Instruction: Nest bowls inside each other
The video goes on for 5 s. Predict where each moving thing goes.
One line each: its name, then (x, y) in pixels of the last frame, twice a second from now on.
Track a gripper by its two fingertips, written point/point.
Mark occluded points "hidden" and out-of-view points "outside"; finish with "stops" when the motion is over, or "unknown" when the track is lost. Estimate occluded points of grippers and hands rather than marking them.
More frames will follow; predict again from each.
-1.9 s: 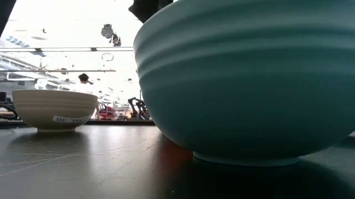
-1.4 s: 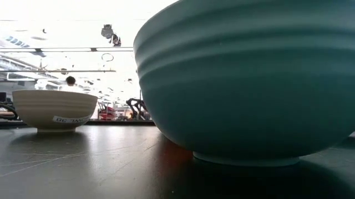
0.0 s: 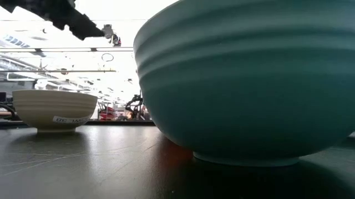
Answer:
left gripper: (105, 34)/(104, 35) (97, 26)/(95, 28) (93, 23)/(92, 25) (93, 23)/(92, 25) (94, 22)/(93, 24) (94, 22)/(93, 24) (93, 21)/(92, 23) (92, 20)/(91, 22) (89, 16)/(88, 18) stops

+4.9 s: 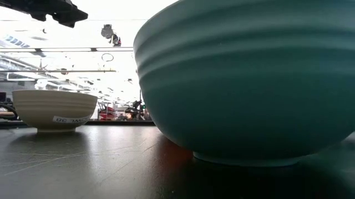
left gripper: (88, 15)/(87, 17) (88, 15)/(87, 17) (88, 15)/(87, 17) (88, 15)/(87, 17) (88, 15)/(87, 17) (87, 15)/(86, 17) (86, 13)/(85, 15) (84, 11)/(83, 14) stops

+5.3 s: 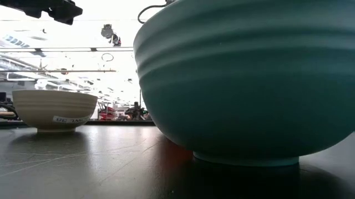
left gripper: (83, 9)/(82, 13) (83, 9)/(82, 13) (83, 10)/(82, 13) (79, 8)/(78, 12) (79, 8)/(78, 12) (80, 9)/(79, 13) (81, 10)/(80, 14) (89, 15)/(89, 15) (100, 22)/(99, 15) (92, 59)/(90, 40) (76, 81)/(78, 62)

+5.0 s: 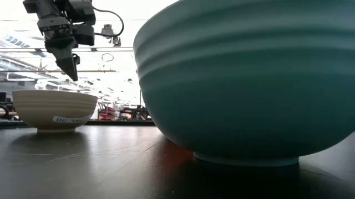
beige ribbed bowl: (55, 109) (55, 109) (55, 109) (55, 109) (55, 109) (55, 109) (57, 108) (83, 73) (113, 32) (140, 14) (164, 30)
left gripper: (76, 81)/(78, 62) (69, 86)/(74, 69) (71, 91)/(76, 72) (72, 95)/(78, 74) (70, 103)/(79, 83) (66, 110)/(74, 97) (67, 106)/(70, 102) (83, 68)/(86, 67) (102, 26)/(104, 25) (124, 9)/(126, 8) (149, 28)/(151, 27)

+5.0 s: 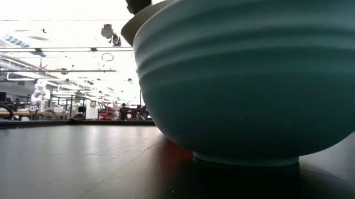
beige ribbed bowl: (163, 30) (176, 27) (185, 30) (193, 33) hidden hidden hidden hidden hidden hidden hidden
left gripper: (148, 29)/(150, 27) (162, 25)/(164, 23) (171, 28)/(173, 27) (179, 34)/(181, 32) (184, 43)/(186, 42) (187, 45)/(187, 43) (189, 46)/(185, 40) (190, 44)/(185, 39) (190, 35)/(185, 30) (191, 17)/(186, 14) (188, 8)/(182, 7)

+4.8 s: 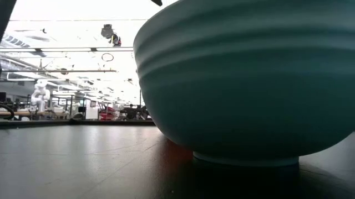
left gripper: (191, 6)/(186, 4) (181, 11)/(175, 12) (155, 10)/(154, 14) (121, 11)/(122, 16) (101, 19)/(100, 21) stops

